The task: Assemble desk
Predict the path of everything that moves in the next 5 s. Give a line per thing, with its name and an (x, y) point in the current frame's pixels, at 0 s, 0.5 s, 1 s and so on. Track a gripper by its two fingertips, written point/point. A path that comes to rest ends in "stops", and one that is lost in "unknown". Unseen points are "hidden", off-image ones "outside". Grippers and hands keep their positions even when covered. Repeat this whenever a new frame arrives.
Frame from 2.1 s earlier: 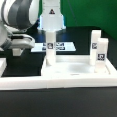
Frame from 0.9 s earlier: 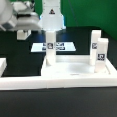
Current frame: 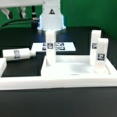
white desk leg: (19, 54) (17, 58) (17, 59) (17, 59) (17, 59) (17, 59) (17, 59) (17, 59) (17, 59) (18, 57) (19, 56)
gripper: (13, 18)/(21, 18) (9, 18)/(18, 17) (3, 19)/(24, 17) (3, 32)/(22, 33) (7, 45)/(24, 47) (7, 45)/(25, 47) (12, 51)/(28, 53) (17, 56)/(33, 59) (15, 58)/(31, 61) (12, 60)/(28, 63) (12, 55)/(27, 58)

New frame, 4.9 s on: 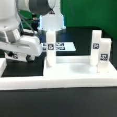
white desk leg: (19, 56) (21, 54) (21, 54) (21, 54) (21, 54) (22, 54) (23, 52) (23, 50) (23, 50) (23, 50) (22, 49)
gripper: (12, 56)/(26, 59) (15, 55)/(30, 58) (20, 51)/(33, 53) (22, 49)/(34, 51) (22, 48)/(33, 52) (21, 50)/(31, 54) (21, 49)/(31, 54) (23, 46)/(30, 52) (29, 45)/(36, 51) (29, 45)/(36, 51) (31, 44)/(37, 51)

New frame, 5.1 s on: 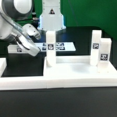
white desk leg: (22, 49) (22, 49) (22, 49) (22, 48) (22, 48) (22, 48) (22, 48) (22, 48) (22, 48) (22, 46) (22, 46)
gripper: (32, 43)/(38, 50) (33, 42)/(39, 49) (30, 42)/(36, 49) (30, 42)/(35, 49) (31, 39)/(36, 47) (20, 40)/(24, 47) (20, 40)/(23, 47) (12, 41)/(13, 49) (13, 44)/(14, 51) (13, 46)/(14, 49) (13, 46)/(14, 49)

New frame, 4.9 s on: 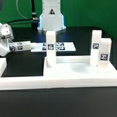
white desk leg: (22, 46) (22, 46) (23, 44) (24, 35) (28, 33) (31, 33) (29, 33) (32, 36) (45, 42) (48, 43) (55, 41)
gripper: (13, 46)/(14, 49) (13, 46)/(14, 49) (14, 44)/(15, 47) (15, 36)/(16, 38) (16, 34)/(18, 36) (21, 30)/(25, 32) (18, 26)/(23, 26) (22, 28)/(28, 27) (37, 33)/(45, 32) (38, 34)/(46, 34) (47, 33)/(55, 33)

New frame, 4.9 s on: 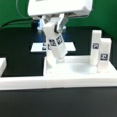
white desk leg: (56, 41) (53, 40) (50, 39) (48, 39) (46, 47) (50, 48) (56, 47) (57, 46) (53, 48) (52, 50) (52, 53)
gripper: (47, 33)/(55, 32) (47, 34)/(55, 34) (42, 29)/(49, 30) (41, 29)/(49, 30) (40, 36)/(48, 38) (46, 37)/(54, 40) (49, 37)/(57, 39) (55, 33)/(64, 35) (46, 35)/(53, 38) (49, 38)/(57, 41) (49, 40)/(57, 43)

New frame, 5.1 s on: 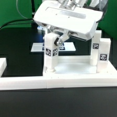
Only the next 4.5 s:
white desk leg: (51, 53) (51, 54) (51, 54) (51, 56) (50, 56) stops
gripper: (48, 41)/(56, 43) (49, 42)/(56, 44) (48, 42)/(56, 44) (48, 44)/(56, 47) (44, 43)/(60, 48) (43, 43)/(61, 48) (43, 35)/(62, 39) (36, 26)/(54, 29) (31, 22)/(46, 24) (33, 23)/(49, 26)

